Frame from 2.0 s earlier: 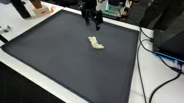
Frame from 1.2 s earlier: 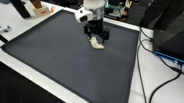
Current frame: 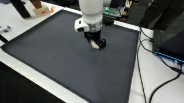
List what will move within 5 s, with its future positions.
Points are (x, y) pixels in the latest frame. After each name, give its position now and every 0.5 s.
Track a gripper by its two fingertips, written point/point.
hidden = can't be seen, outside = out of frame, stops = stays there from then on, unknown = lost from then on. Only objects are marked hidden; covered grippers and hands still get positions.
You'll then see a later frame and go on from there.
gripper: (90, 43)/(100, 49) (91, 42)/(101, 48) (92, 44)/(98, 48) (93, 45)/(98, 49) (94, 46)/(96, 48) (94, 47)/(96, 48) (91, 44)/(97, 49) (88, 42)/(99, 49) (87, 37)/(100, 43) (89, 32)/(102, 34) (87, 30)/(97, 28)

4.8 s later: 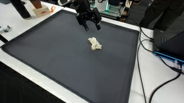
gripper: (88, 31)/(99, 30) (87, 30)/(94, 27) (87, 29)/(91, 28) (87, 31)/(90, 31) (86, 33)/(88, 35) (85, 35)/(86, 40) (84, 37)/(85, 45) (82, 38)/(85, 48) (82, 40)/(87, 50) (82, 43)/(91, 53) (85, 44)/(95, 53)

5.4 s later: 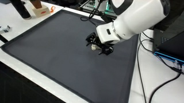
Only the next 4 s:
gripper: (87, 45)/(98, 53) (92, 45)/(102, 52) (94, 42)/(105, 48) (96, 39)/(107, 45) (97, 36)/(108, 42) (94, 34)/(107, 39) (93, 34)/(107, 38) (92, 32)/(107, 35) (91, 31)/(106, 34)

